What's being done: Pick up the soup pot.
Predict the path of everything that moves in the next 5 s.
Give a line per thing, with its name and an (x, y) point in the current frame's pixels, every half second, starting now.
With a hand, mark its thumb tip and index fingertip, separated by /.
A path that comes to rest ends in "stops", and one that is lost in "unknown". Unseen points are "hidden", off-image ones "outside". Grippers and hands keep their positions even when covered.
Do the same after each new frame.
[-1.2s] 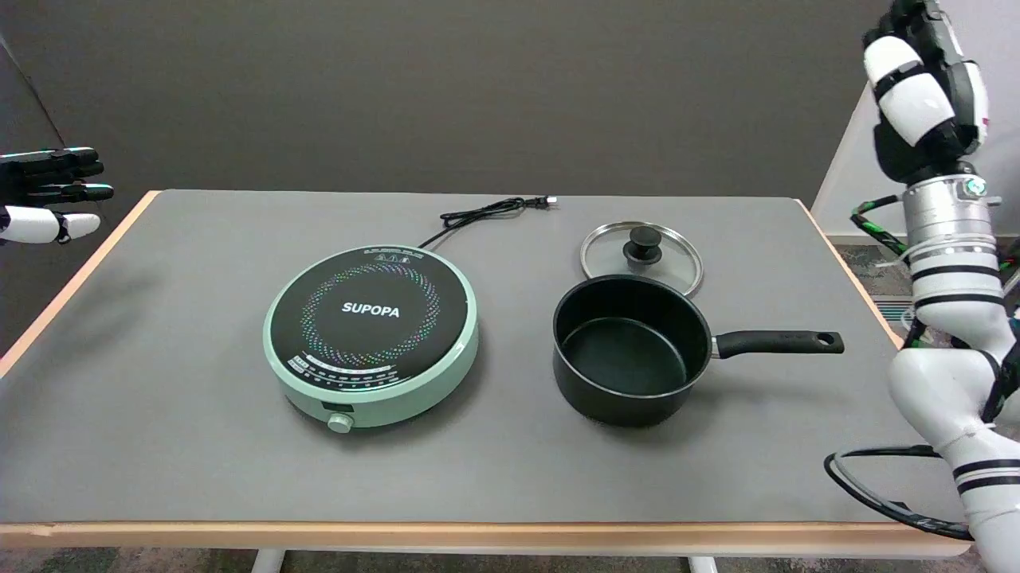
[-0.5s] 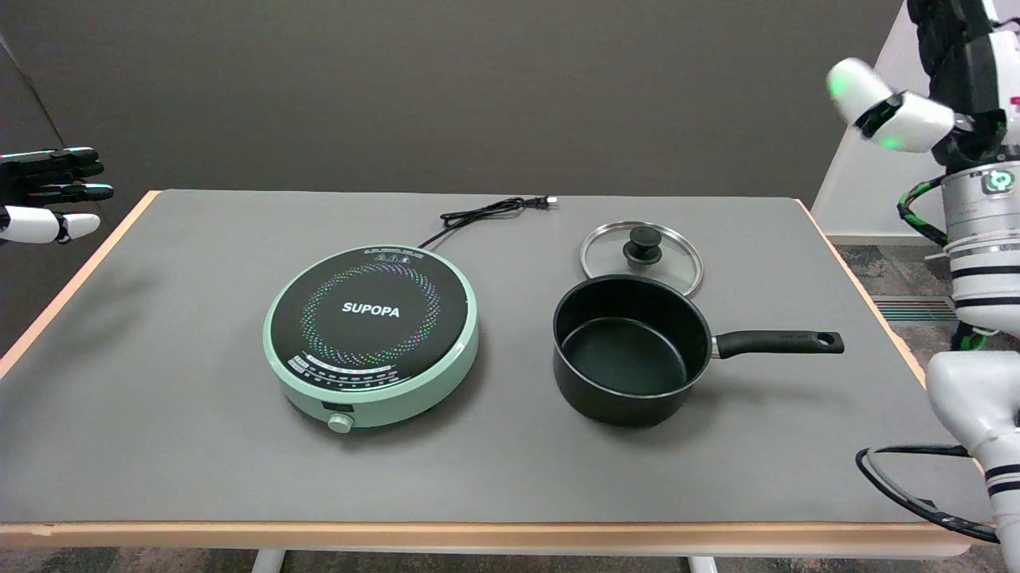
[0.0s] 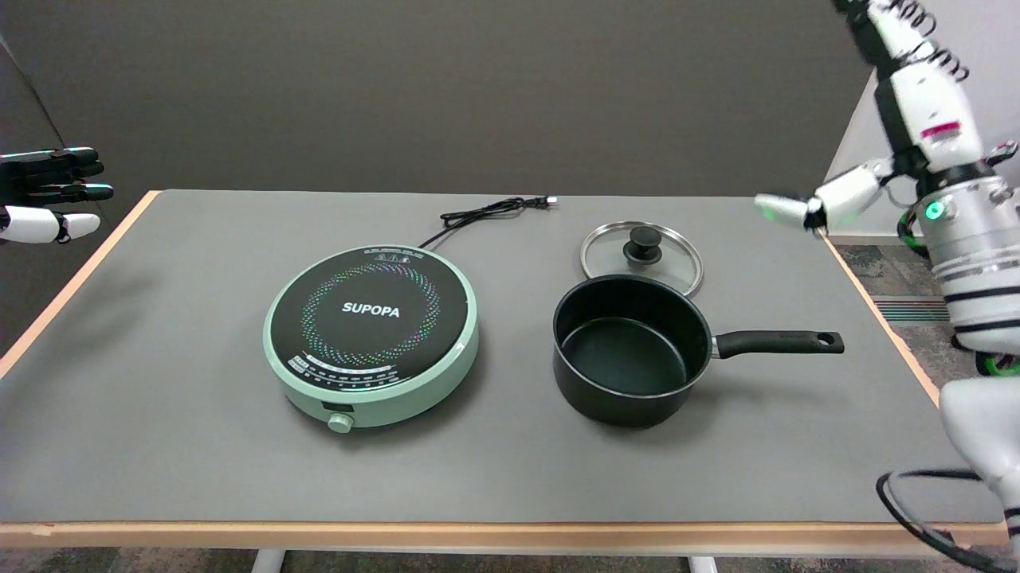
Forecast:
right robot hand: (759, 201)/(835, 0) (765, 283)/(813, 78) (770, 349)/(800, 142) (790, 363)/(792, 157) (814, 353)/(779, 150) (831, 383)/(773, 189) (846, 423)/(770, 240) (830, 417)/(766, 241) (814, 411)/(763, 242) (788, 401)/(749, 234) (756, 392)/(727, 226)

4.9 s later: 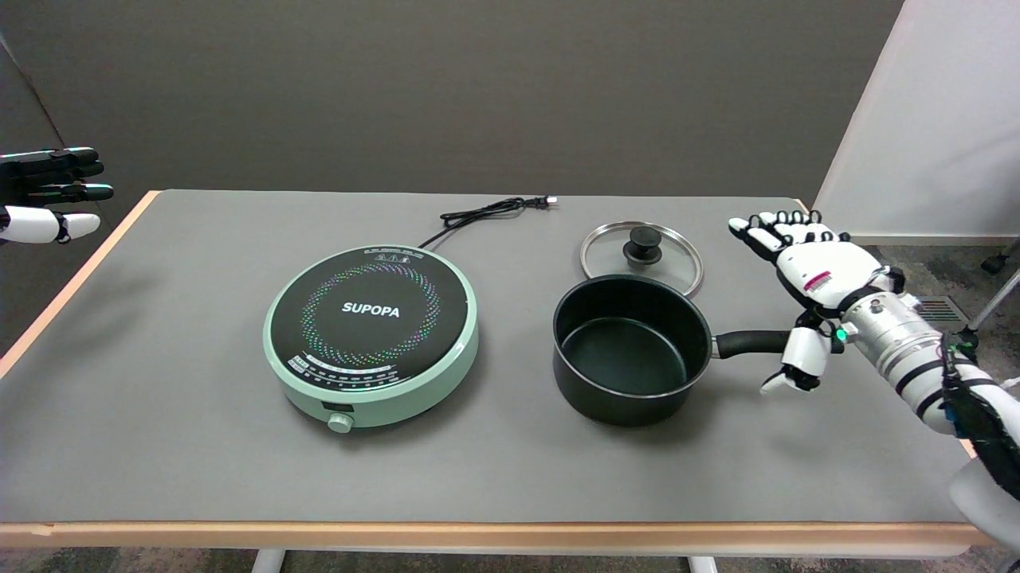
right robot hand: (762, 390)/(732, 224) (735, 399)/(708, 234) (736, 416)/(705, 248) (737, 432)/(702, 261) (738, 443)/(700, 272) (736, 431)/(701, 274) (734, 427)/(699, 290) (732, 422)/(702, 308) (737, 412)/(720, 335) (745, 390)/(738, 348) (742, 377)/(739, 345)

